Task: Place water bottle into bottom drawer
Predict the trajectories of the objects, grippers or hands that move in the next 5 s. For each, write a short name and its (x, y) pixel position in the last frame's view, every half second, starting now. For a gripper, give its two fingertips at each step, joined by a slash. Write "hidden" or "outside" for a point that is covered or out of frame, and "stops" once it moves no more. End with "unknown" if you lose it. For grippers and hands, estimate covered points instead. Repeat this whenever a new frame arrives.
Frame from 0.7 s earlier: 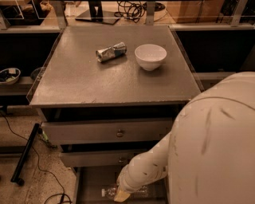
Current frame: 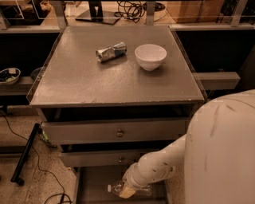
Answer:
clear plastic water bottle: (131, 189) (130, 188) (129, 187) (129, 189) (128, 193) (127, 196) (126, 197) (125, 198) (124, 200) (123, 202) (122, 202)
white gripper with yellow fingers: (121, 196)/(123, 184) (120, 195)/(122, 183) (120, 194)/(122, 182) (119, 195)/(121, 184) (118, 198)/(120, 187) (118, 200)/(120, 190) (117, 202)/(119, 191) (116, 202)/(118, 192) (115, 202)/(117, 194) (115, 202)/(117, 196) (114, 202)/(116, 198)

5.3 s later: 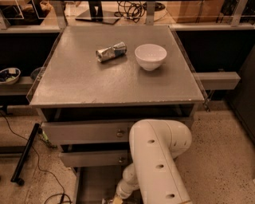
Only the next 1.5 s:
white gripper with yellow fingers: (112, 202)/(114, 198) (112, 202)/(114, 198) (113, 202)/(115, 195) (113, 202)/(116, 192)

